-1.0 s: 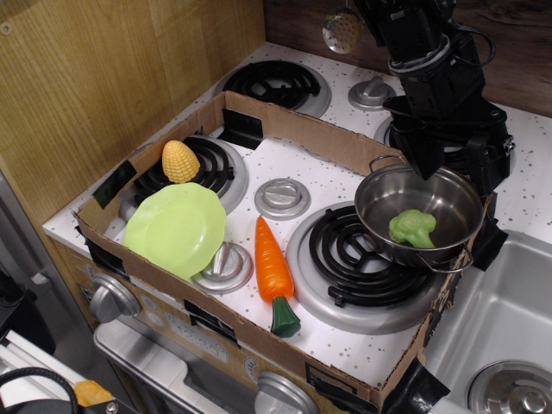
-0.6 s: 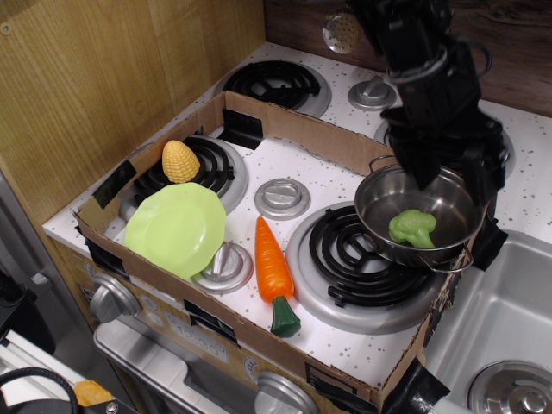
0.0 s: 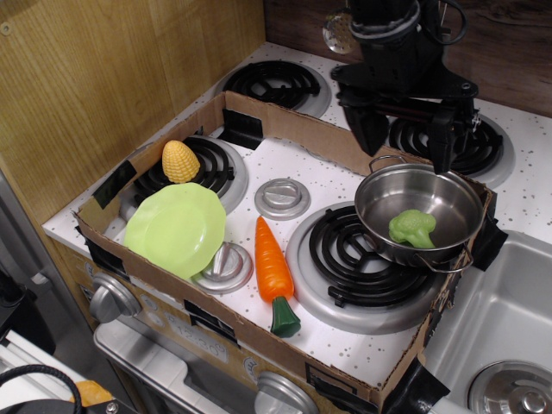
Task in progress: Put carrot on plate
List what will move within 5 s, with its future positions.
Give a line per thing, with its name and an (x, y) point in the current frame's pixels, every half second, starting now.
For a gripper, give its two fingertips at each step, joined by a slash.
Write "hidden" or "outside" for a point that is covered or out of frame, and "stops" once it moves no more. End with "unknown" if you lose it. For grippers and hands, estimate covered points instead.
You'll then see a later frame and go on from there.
orange toy carrot: (275, 277) (275, 277) (275, 277) (275, 277) (276, 276) (277, 274) (273, 262) (261, 220) (223, 195) (190, 198) (185, 221)
black robot gripper: (372, 155)/(441, 173) (310, 221)/(394, 223) (271, 247)/(350, 238) (242, 271)/(320, 259) (246, 288)/(314, 277) (257, 292)/(309, 280) (256, 285)/(303, 273) (245, 247)/(292, 233) (210, 223)/(255, 201) (181, 226)/(221, 200) (175, 246)/(217, 214)

